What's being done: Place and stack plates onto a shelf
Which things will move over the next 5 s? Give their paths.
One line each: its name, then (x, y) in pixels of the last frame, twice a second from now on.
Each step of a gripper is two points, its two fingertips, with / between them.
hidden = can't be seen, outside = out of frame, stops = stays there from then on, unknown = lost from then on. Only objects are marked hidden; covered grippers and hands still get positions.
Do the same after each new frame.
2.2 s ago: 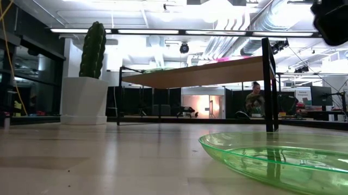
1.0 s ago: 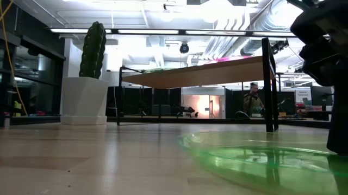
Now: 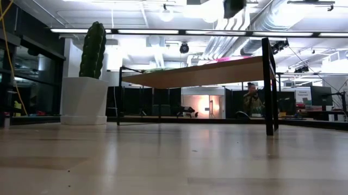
translucent green plate: hidden (173, 38) (166, 57) (166, 63) (162, 71) stops
robot's left gripper: outside outside outside outside outside outside outside outside (59, 4)/outside outside outside
robot's right gripper: outside (198, 14)/(198, 14) (189, 49)/(189, 49) (188, 53)/(188, 53) (184, 50)/(192, 55) (202, 20)/(211, 30) outside outside outside stops

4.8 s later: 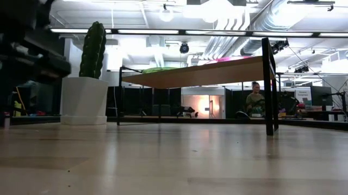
translucent pink plate: hidden hidden hidden hidden (103, 7) (192, 15) (232, 43) (234, 53) (233, 58) stops
robot's left gripper: outside outside outside (44, 81)/(44, 81) outside (186, 29)/(186, 29) (209, 49)/(209, 49) (210, 49)/(211, 48) (208, 51)/(214, 44) (201, 20)/(206, 10) outside

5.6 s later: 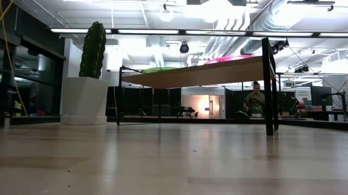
translucent green plate: hidden hidden hidden hidden hidden hidden hidden hidden (347, 140) (339, 140) (327, 140)
robot's right gripper: outside outside outside outside outside outside outside outside outside (342, 139)/(342, 139) outside

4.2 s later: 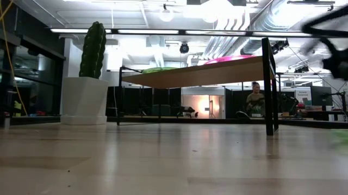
translucent green plate: (347, 140) (333, 140) (327, 140) (327, 140) (326, 141) (320, 143) (310, 146) (303, 149) (301, 150) (299, 151) (287, 148)
robot's right gripper: outside (338, 119)/(338, 119) outside outside outside outside outside outside (320, 114)/(328, 123) (316, 133)/(327, 146) (339, 159)/(340, 160)

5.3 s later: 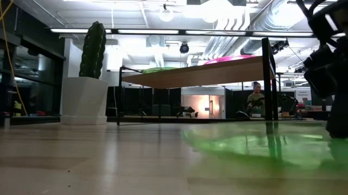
translucent green plate: (270, 144) (224, 0) hidden hidden (167, 22) (167, 36) (166, 50) (165, 63) (164, 66) (162, 70) (162, 70)
robot's right gripper: (329, 135)/(329, 136) (261, 6)/(261, 6) outside (191, 10)/(191, 10) (191, 20)/(191, 20) (186, 44)/(186, 44) (188, 57)/(188, 57) (189, 58)/(189, 58) (184, 55)/(190, 59) (180, 50)/(189, 58) (210, 35)/(219, 41)

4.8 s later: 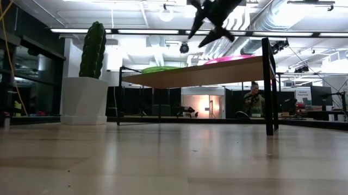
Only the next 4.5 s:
robot's left gripper: outside outside (109, 4)/(109, 4) (97, 19)/(97, 19) (95, 34)/(95, 34) (95, 36)/(95, 36) (95, 39)/(95, 39) (95, 40)/(95, 40) (95, 40)/(95, 40) (90, 44)/(90, 44)
robot's right gripper: (188, 38)/(197, 46) (227, 17)/(233, 23) (246, 14)/(246, 15) (257, 7)/(257, 7) (272, 13)/(272, 13) (281, 9)/(281, 9) (282, 14)/(282, 14) (280, 40)/(280, 40) stops

